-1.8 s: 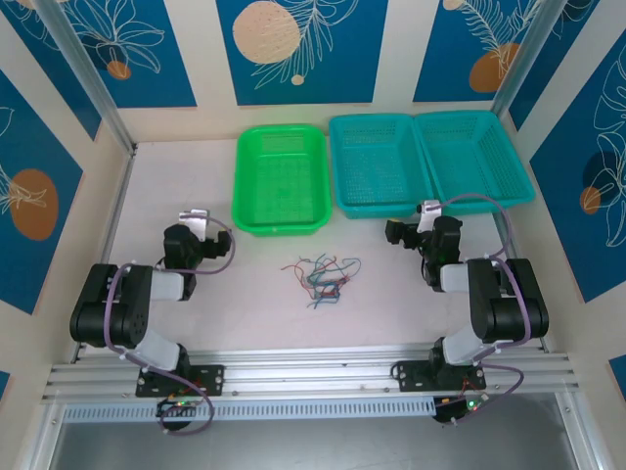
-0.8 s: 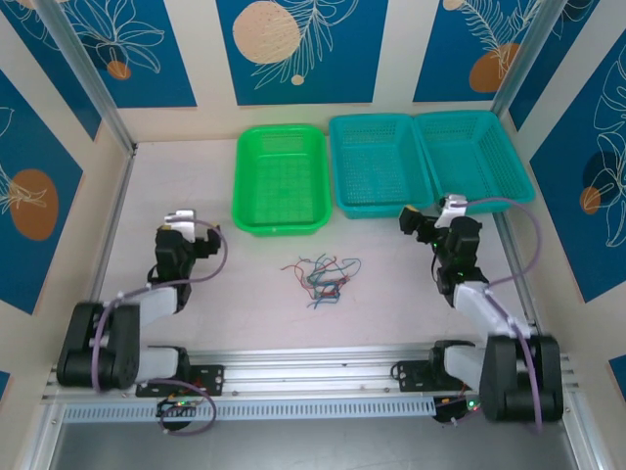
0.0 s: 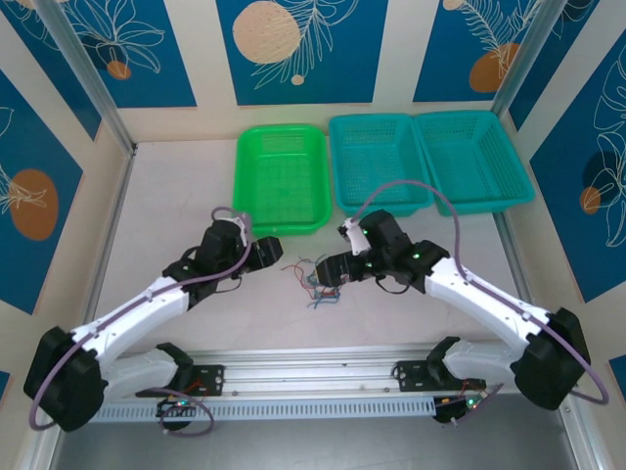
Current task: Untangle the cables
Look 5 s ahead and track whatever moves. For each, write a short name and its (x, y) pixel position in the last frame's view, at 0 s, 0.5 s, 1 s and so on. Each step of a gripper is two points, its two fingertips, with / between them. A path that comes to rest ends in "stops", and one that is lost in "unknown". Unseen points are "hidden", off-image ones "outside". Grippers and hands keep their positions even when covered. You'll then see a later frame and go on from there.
red cable: (313, 275) (313, 275) (311, 273) (303, 271) (310, 279) (327, 295) (326, 293) (319, 286) (254, 256) (259, 243) (271, 110)
red cable: (325, 278) (325, 278) (331, 280) (356, 282) (370, 282) (370, 280) (374, 279) (379, 278) (403, 297) (399, 295) (392, 295)
green cable: (327, 279) (327, 279) (333, 281) (358, 284) (372, 283) (373, 281) (376, 279) (380, 278) (404, 296) (399, 293) (392, 292)
green cable: (322, 279) (322, 279) (329, 281) (354, 284) (369, 283) (370, 281) (373, 279) (376, 278) (400, 296) (396, 294) (389, 293)
blue cable: (328, 282) (328, 282) (334, 284) (357, 287) (371, 286) (372, 284) (374, 282) (377, 281) (401, 298) (397, 296) (390, 295)
robot's left gripper: (261, 252)/(279, 246) (277, 272)/(289, 267) (284, 266)/(284, 266) (224, 240)/(224, 240) (220, 250)/(220, 250) (261, 263)/(282, 276) (337, 283)/(347, 311) (350, 283)/(350, 283) (275, 241)/(275, 241) (268, 232)/(268, 232) (270, 104)/(270, 104)
robot's right gripper: (320, 272)/(348, 263) (314, 279)/(345, 268) (310, 280)/(332, 272) (355, 274)/(365, 276) (375, 278)/(377, 279) (359, 268)/(361, 269) (356, 256)/(359, 256) (372, 255)/(375, 256) (402, 279)/(405, 281) (397, 275)/(401, 278) (388, 274)/(392, 277)

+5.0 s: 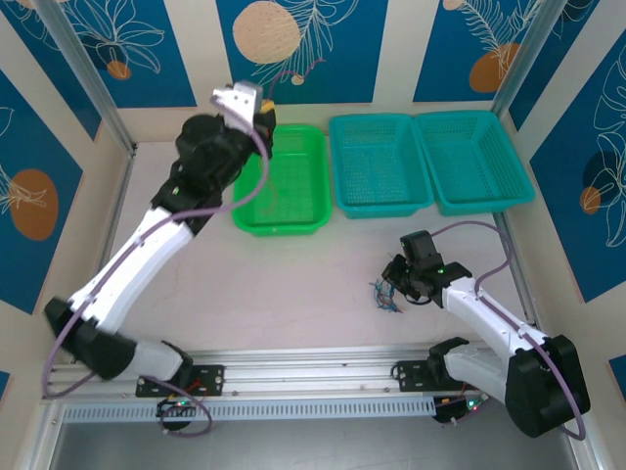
red cable: (271, 110) (283, 161) (293, 202) stops
red cable: (392, 295) (391, 294) (380, 291) (340, 283) (328, 276) (326, 280) (323, 286) (321, 292) (319, 295) (316, 295) (316, 286)
green cable: (392, 292) (391, 290) (379, 287) (337, 276) (326, 272) (326, 276) (328, 283) (328, 290) (323, 293) (319, 296) (318, 287)
green cable: (389, 293) (388, 291) (377, 288) (335, 279) (322, 275) (322, 279) (322, 286) (321, 294) (318, 296) (314, 298) (314, 289)
blue cable: (390, 295) (389, 293) (378, 290) (336, 282) (324, 277) (324, 281) (324, 287) (323, 294) (321, 297) (318, 299) (319, 291)
robot's left gripper: (270, 105)/(270, 105) (284, 138)/(284, 138) (262, 131)/(286, 136) (280, 202)/(301, 212) (300, 235)/(316, 242) (307, 252)/(320, 254) (306, 275)/(306, 275) (305, 298)/(311, 298) (286, 293)/(304, 295) (247, 272)/(274, 277) (254, 244)/(276, 247)
robot's right gripper: (388, 274)/(393, 277) (387, 273)/(391, 276) (383, 270)/(388, 273) (314, 265)/(339, 267) (328, 256)/(356, 259) (329, 284)/(340, 284) (326, 293)/(335, 292) (335, 265)/(359, 274) (299, 275)/(325, 286) (308, 279)/(309, 279) (309, 273)/(310, 272)

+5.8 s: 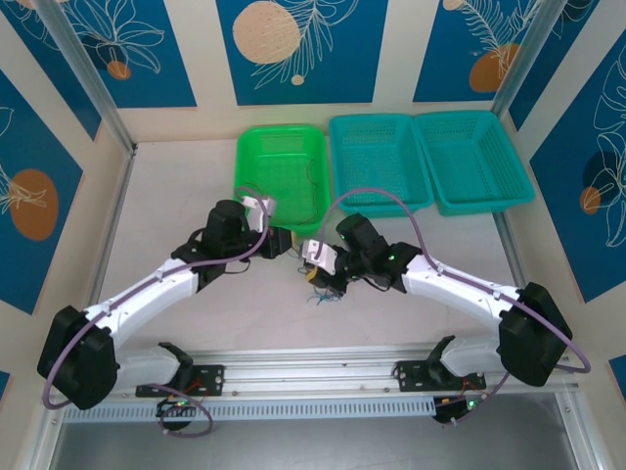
red cable: (317, 273) (307, 268) (305, 269) (313, 272) (307, 280) (305, 275) (304, 270) (308, 279) (302, 284) (300, 289) (299, 290)
green cable: (318, 274) (315, 270) (313, 263) (325, 273) (324, 286) (343, 282) (362, 276) (361, 285) (356, 289) (356, 291) (354, 285)
green cable: (315, 275) (311, 271) (311, 266) (321, 276) (316, 288) (335, 282) (355, 275) (355, 284) (351, 289) (350, 292) (347, 286)
blue cable: (320, 280) (316, 276) (314, 272) (323, 279) (320, 290) (341, 283) (362, 276) (361, 282) (359, 285) (360, 286) (358, 280)
robot's left gripper: (292, 236)/(295, 236) (270, 231)/(270, 231) (268, 238)/(268, 238) (271, 244)/(271, 244) (268, 244)/(268, 244) (244, 252)/(244, 252) (231, 258)/(231, 258) (241, 261)/(241, 261) (225, 263)/(229, 262) (253, 254)/(270, 264) (300, 280)/(311, 306)
robot's right gripper: (308, 277)/(308, 275) (301, 260)/(304, 258) (318, 274)/(340, 276) (314, 250)/(338, 258) (320, 256)/(320, 256) (366, 252)/(366, 252) (401, 270)/(404, 273) (356, 248)/(383, 251) (337, 298)/(356, 291) (340, 293)/(340, 293) (337, 287)/(337, 287)

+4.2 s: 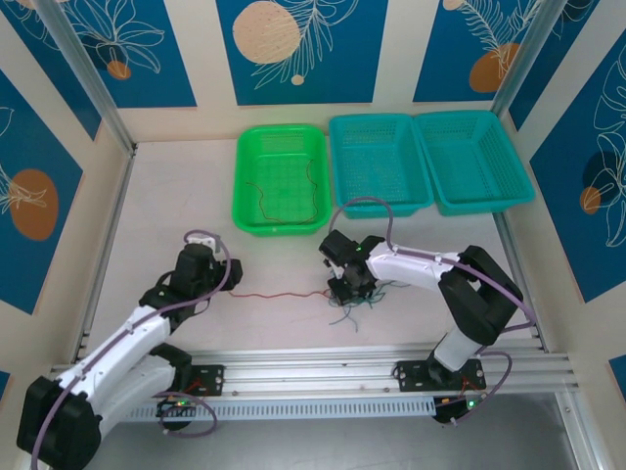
red cable: (298, 293) (301, 287) (297, 291) (294, 295) (293, 294) (283, 288) (274, 283) (239, 269) (246, 239) (279, 170) (279, 170)
green cable: (356, 296) (356, 288) (352, 284) (349, 280) (349, 280) (360, 281) (371, 282) (407, 296) (409, 290) (401, 283) (399, 282)
green cable: (351, 297) (349, 289) (346, 285) (343, 281) (343, 281) (354, 281) (365, 281) (402, 295) (404, 289) (396, 281) (394, 280)
blue cable: (360, 291) (360, 282) (356, 279) (353, 276) (353, 277) (364, 282) (376, 287) (406, 305) (410, 302) (405, 294) (404, 294)
robot's left gripper: (220, 266)/(236, 264) (285, 276)/(298, 298) (307, 278)/(316, 297) (314, 277)/(315, 278) (315, 280)/(316, 281) (316, 278)/(316, 278) (271, 262)/(272, 262) (235, 261)/(236, 261) (234, 245)/(235, 245) (270, 150)/(270, 150) (281, 158)/(282, 159)
robot's right gripper: (343, 298)/(347, 296) (339, 289)/(340, 289) (336, 287)/(337, 287) (334, 292)/(349, 289) (335, 286)/(360, 284) (321, 292)/(335, 285) (357, 279)/(359, 279) (402, 271)/(404, 272) (405, 280)/(406, 281) (390, 270)/(391, 272) (389, 271)/(391, 272)

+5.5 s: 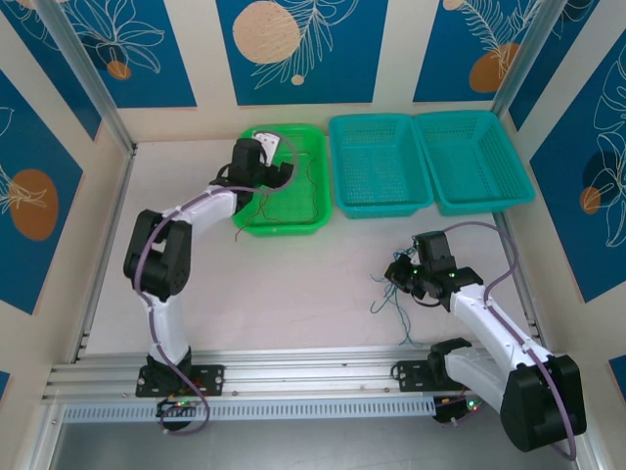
green cable: (399, 283) (350, 282) (321, 282) (323, 282) (324, 279) (325, 272) (343, 271) (369, 275) (450, 228) (415, 195) (392, 181)
green cable: (394, 281) (341, 279) (311, 278) (312, 278) (312, 277) (311, 273) (290, 279) (271, 287) (246, 270) (264, 271) (265, 270)
blue cable: (404, 295) (361, 290) (336, 287) (337, 287) (338, 284) (339, 278) (321, 293) (307, 303) (274, 281) (291, 287) (293, 287)
robot's left gripper: (260, 156)/(286, 165) (263, 154)/(292, 163) (292, 253)/(311, 260) (297, 297)/(312, 299) (313, 302)/(313, 302) (307, 299)/(307, 299) (262, 292)/(262, 292) (245, 295)/(245, 295) (231, 294)/(231, 294) (251, 291)/(251, 291) (253, 287)/(253, 287)
robot's right gripper: (388, 273)/(390, 274) (338, 270)/(343, 272) (328, 258)/(344, 261) (336, 273)/(353, 274) (324, 305)/(341, 302) (332, 300)/(333, 300) (398, 280)/(399, 280) (442, 276)/(442, 276) (462, 266)/(463, 266) (430, 212)/(430, 212) (418, 168)/(418, 168)

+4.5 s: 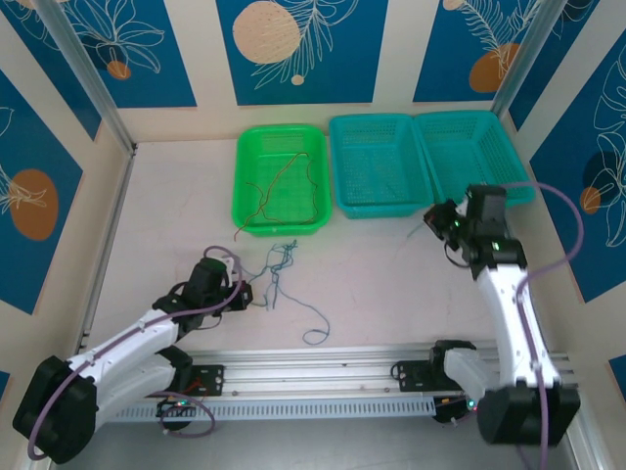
green cable: (415, 195) (392, 181) (374, 171) stops
green cable: (264, 271) (265, 270) (269, 269) (289, 269) (295, 270) (298, 271) (293, 267) (301, 262) (344, 239) (366, 149) (380, 155)
blue cable: (291, 287) (293, 287) (297, 287) (312, 289) (325, 289) (337, 288) (366, 286) (407, 283) (417, 286) stops
robot's left gripper: (250, 291)/(250, 291) (253, 287)/(253, 287) (255, 290)/(255, 290) (279, 283)/(279, 283) (285, 284)/(285, 284) (283, 279)/(283, 279) (267, 276)/(267, 276) (265, 277)/(265, 277) (296, 250)/(296, 250) (335, 153)/(335, 153) (344, 153)/(354, 156)
robot's right gripper: (431, 214)/(431, 214) (418, 168)/(418, 168) (405, 160)/(417, 172) (335, 231)/(361, 236) (304, 279)/(327, 281) (315, 276)/(316, 276) (365, 263)/(366, 264) (411, 261)/(411, 261) (424, 264)/(424, 265) stops

